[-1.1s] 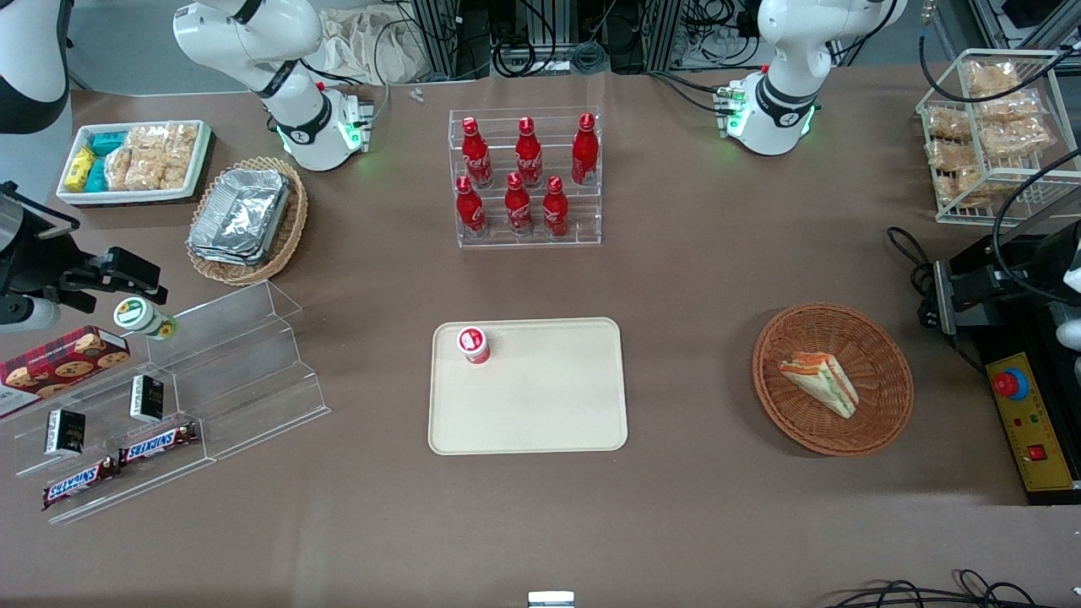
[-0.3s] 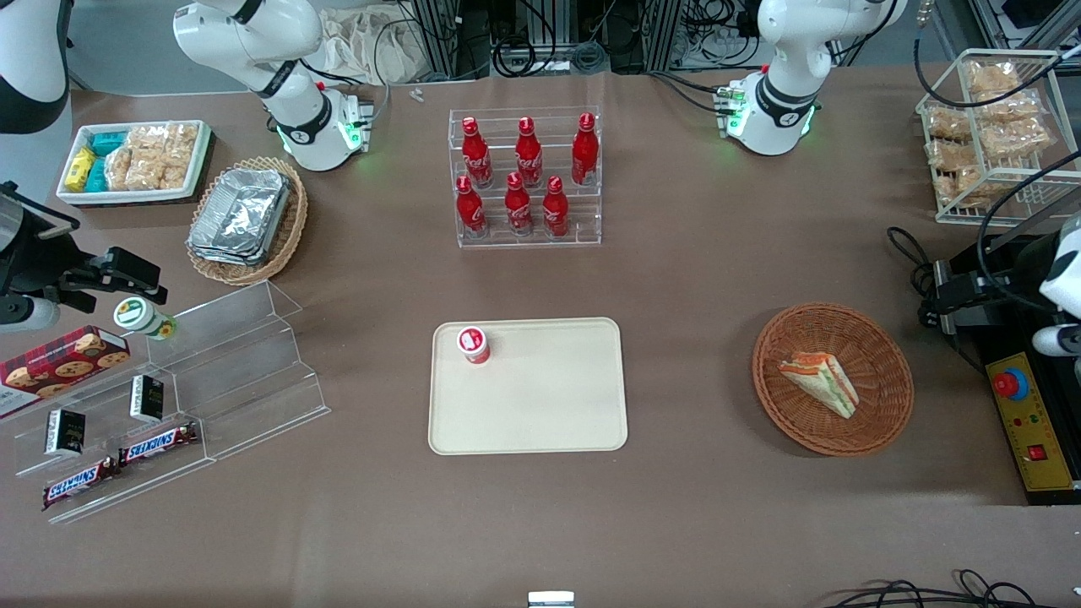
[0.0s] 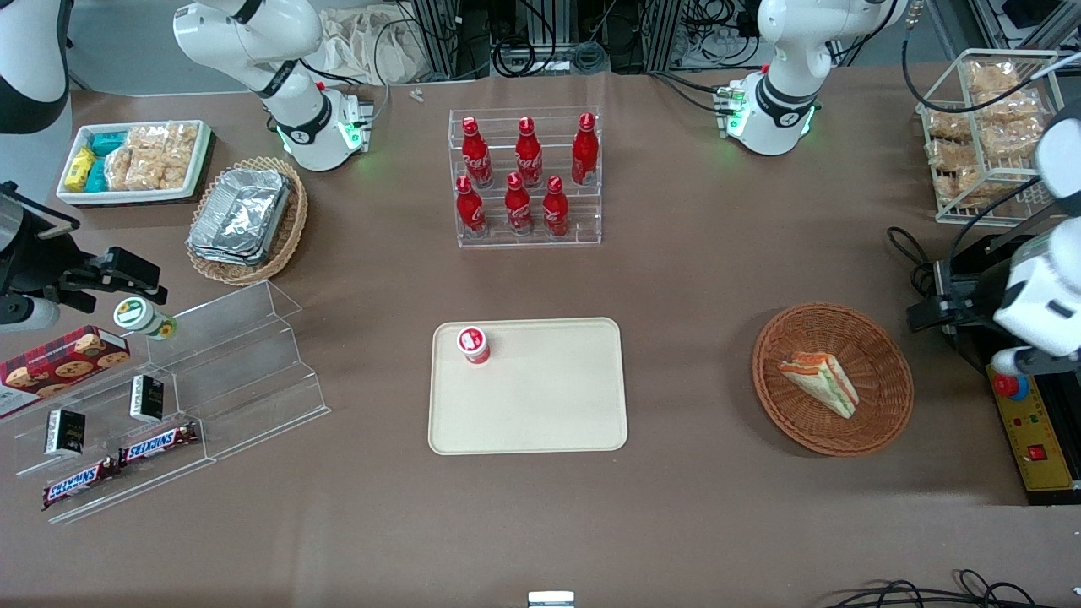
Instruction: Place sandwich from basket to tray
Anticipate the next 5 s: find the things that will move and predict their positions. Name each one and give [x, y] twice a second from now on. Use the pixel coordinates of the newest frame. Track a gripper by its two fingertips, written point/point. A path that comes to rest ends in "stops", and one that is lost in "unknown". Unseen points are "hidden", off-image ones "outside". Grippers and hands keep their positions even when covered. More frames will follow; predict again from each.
wrapped triangular sandwich: [821, 382] [821, 382] [821, 382] [821, 382] [821, 382] [834, 366] [857, 339] [815, 318] [725, 321] [654, 344] [612, 367]
gripper: [909, 330]/[972, 322] [857, 367]/[907, 346] [828, 382]/[866, 355] [826, 392]/[858, 362] [819, 393]/[848, 362] [823, 387]/[838, 370] [864, 351]/[872, 343] [823, 320]/[831, 315] [725, 309]/[734, 307] [631, 331]/[639, 331] [602, 362]/[609, 363]

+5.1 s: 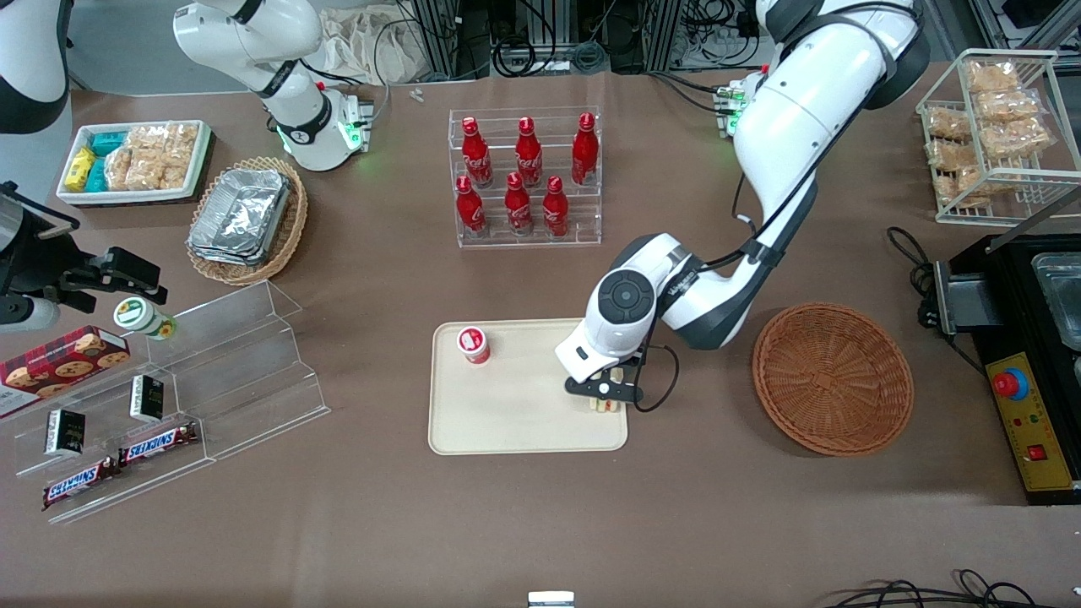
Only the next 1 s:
gripper: [599, 365]/[607, 366] [592, 367]/[613, 370] [617, 320]/[669, 323]

